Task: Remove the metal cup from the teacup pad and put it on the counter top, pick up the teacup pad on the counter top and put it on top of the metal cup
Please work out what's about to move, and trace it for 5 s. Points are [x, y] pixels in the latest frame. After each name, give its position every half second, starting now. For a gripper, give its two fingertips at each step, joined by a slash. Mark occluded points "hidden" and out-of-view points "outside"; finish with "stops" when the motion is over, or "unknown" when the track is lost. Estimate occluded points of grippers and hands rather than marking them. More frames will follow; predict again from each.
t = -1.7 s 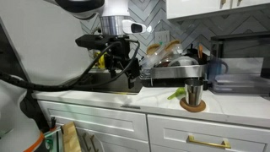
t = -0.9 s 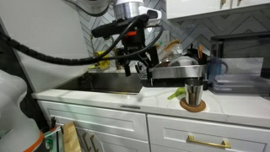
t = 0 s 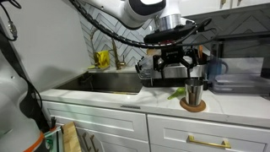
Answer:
metal cup: [194, 92] [194, 92] [193, 92] [192, 91] [177, 85] [160, 84] [156, 87] stops
gripper: [188, 79]/[165, 80] [193, 79]/[171, 80] [188, 85]/[174, 84] [185, 89]/[183, 88] [174, 79]/[173, 79] [154, 79]/[153, 79] [151, 84]/[150, 83] [155, 82]/[147, 80] [162, 65]/[145, 63] [186, 74]/[164, 68] [187, 78]/[166, 71]

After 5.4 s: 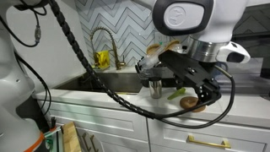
round brown teacup pad: [193, 104] [193, 104] [193, 104] [193, 100] [194, 94] [189, 83] [175, 75] [160, 71] [156, 71] [156, 73] [156, 74]
gripper: [197, 105]/[179, 89] [202, 112]/[187, 94] [201, 117]/[190, 99] [198, 113]/[193, 104] [198, 101]/[196, 97] [196, 84]/[194, 80] [175, 71]/[174, 68] [164, 72]/[162, 69] [161, 73]/[160, 70] [161, 74]/[160, 71] [161, 76]/[160, 73]

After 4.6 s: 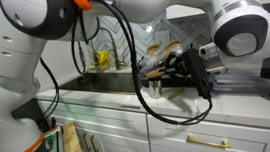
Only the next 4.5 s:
gripper: [161, 74]/[160, 71] [161, 76]/[160, 73] [161, 77]/[160, 74] [161, 77]/[160, 75] [161, 78]/[159, 74] [163, 81]/[159, 70] [166, 81]/[159, 66] [168, 81]/[160, 64] [172, 61]/[159, 46] [175, 45]/[157, 39]

